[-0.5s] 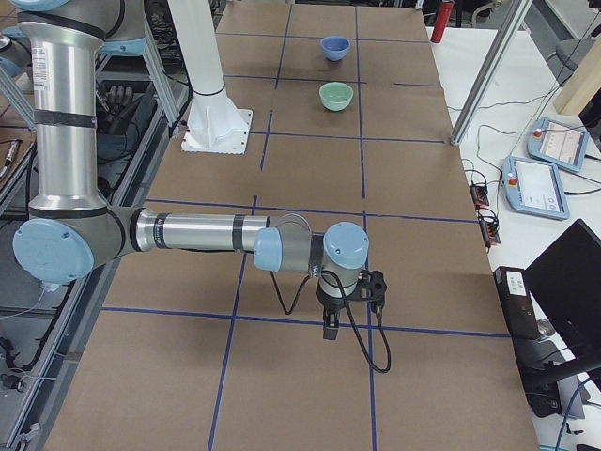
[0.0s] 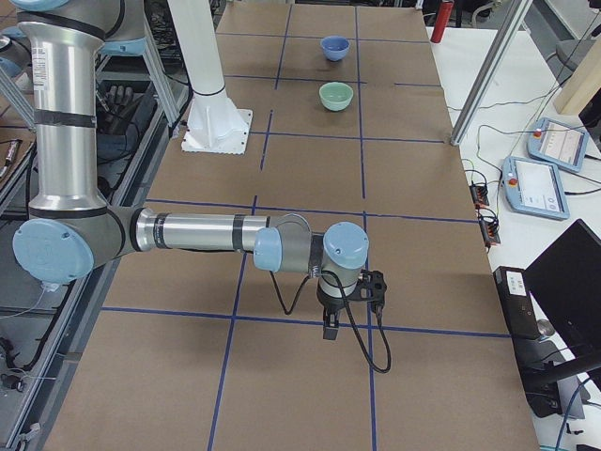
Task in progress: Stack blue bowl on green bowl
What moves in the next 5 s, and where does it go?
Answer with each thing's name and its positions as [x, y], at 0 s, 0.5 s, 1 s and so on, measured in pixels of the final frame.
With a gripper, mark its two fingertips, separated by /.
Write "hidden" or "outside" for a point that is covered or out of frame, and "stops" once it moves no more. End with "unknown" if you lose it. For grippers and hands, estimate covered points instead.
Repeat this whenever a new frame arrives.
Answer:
blue bowl: [334, 48] [334, 48] [334, 48] [334, 48] [334, 48] [334, 47] [335, 44] [337, 44] [338, 58] [337, 74] [336, 85]
right gripper: outside outside [332, 17]/[333, 10] [333, 25]/[333, 20] [333, 34]/[333, 29] [334, 41]/[334, 37] [335, 36]/[335, 33] [335, 35]/[335, 32] [335, 48]/[334, 45] [332, 64]/[330, 62] [331, 75]/[329, 73]

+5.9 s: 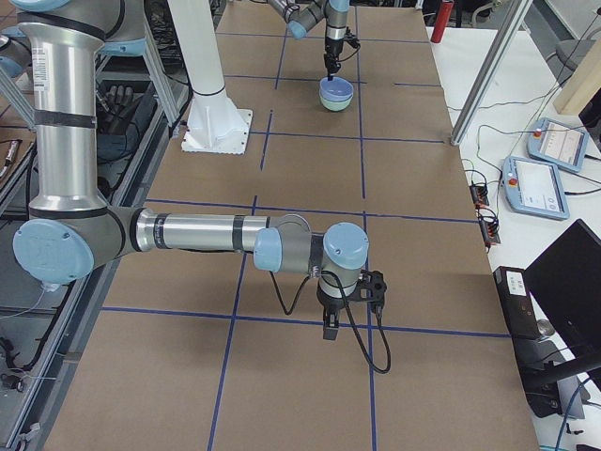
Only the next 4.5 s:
right gripper: [331, 81]/[329, 78] [334, 77]/[329, 72] [337, 73]/[330, 66] outside outside outside outside outside outside outside

